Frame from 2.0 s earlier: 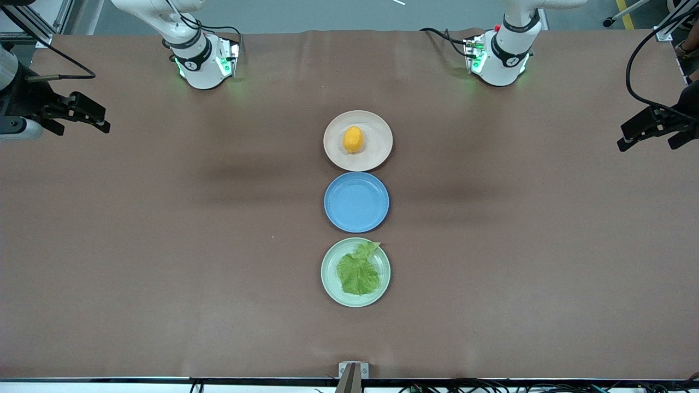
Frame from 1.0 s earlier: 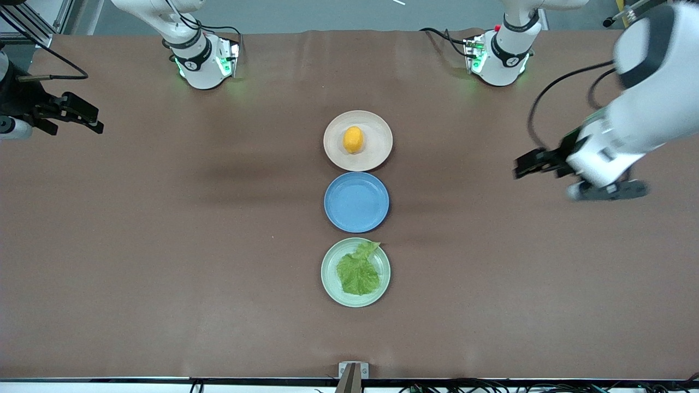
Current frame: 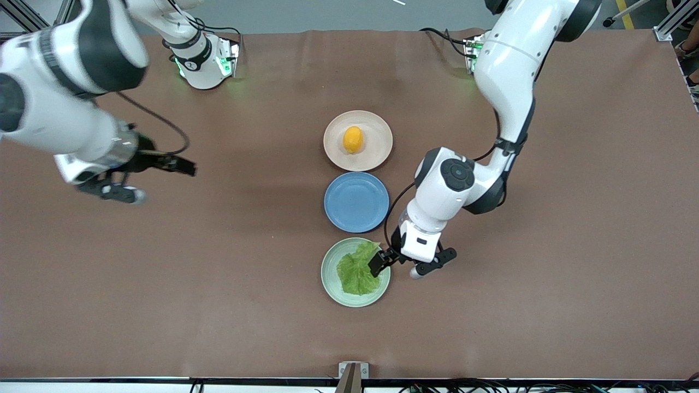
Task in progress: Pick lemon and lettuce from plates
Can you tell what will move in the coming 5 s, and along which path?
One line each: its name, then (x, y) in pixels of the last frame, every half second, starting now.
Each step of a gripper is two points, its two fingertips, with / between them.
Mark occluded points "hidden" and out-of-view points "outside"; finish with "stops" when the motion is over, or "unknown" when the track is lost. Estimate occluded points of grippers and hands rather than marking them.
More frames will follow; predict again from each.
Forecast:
yellow lemon: (353, 139) (353, 139) (353, 139) (353, 139) (353, 139) (353, 140) (353, 140) (345, 144) (305, 160) (217, 206) (182, 230)
green lettuce leaf: (358, 271) (358, 271) (358, 271) (358, 271) (360, 269) (366, 262) (373, 255) (391, 245) (458, 220) (499, 210) (508, 211)
robot's left gripper: (373, 275)/(398, 263) (363, 282)/(384, 269) (359, 276)/(378, 265) (357, 274)/(376, 263) (359, 272)/(375, 263) (364, 271)/(368, 269) (363, 272)/(364, 272) (393, 247)/(393, 247) (462, 222)/(463, 222) (498, 214)/(499, 214) (510, 213)/(512, 213)
robot's right gripper: (161, 164)/(195, 171) (263, 145)/(294, 156) (315, 143)/(343, 152) (334, 145)/(360, 153) (338, 140)/(363, 147) (341, 141)/(366, 148) (343, 139)/(368, 146) (346, 139)/(363, 144) (313, 148)/(333, 153) (201, 204)/(223, 205) (179, 230)/(198, 231)

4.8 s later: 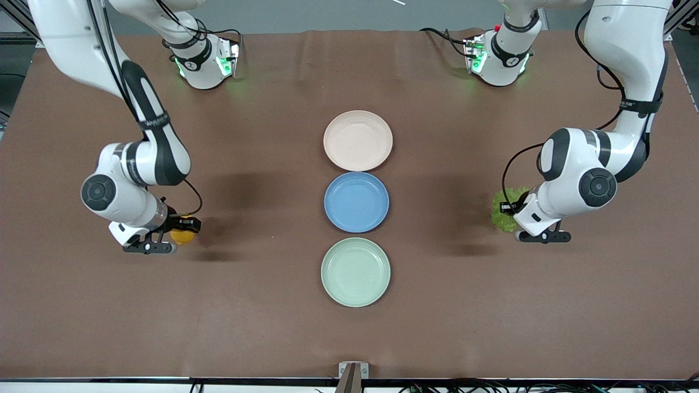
green lettuce leaf: (509, 210) (505, 214) (512, 224) stops
robot's left gripper: (509, 212)/(511, 212) (508, 213)/(514, 213) (514, 205)/(544, 206) (543, 183)/(582, 184) (594, 154)/(641, 153) (602, 153)/(650, 152) (610, 149)/(659, 148) stops
robot's right gripper: (176, 229)/(196, 230) (176, 229)/(195, 229) (171, 226)/(191, 226) (157, 229)/(186, 227) (110, 207)/(145, 205) (72, 197)/(112, 195) (62, 189)/(103, 188) (69, 194)/(108, 192) (67, 166)/(107, 164) (70, 155)/(109, 153) (64, 155)/(105, 154)

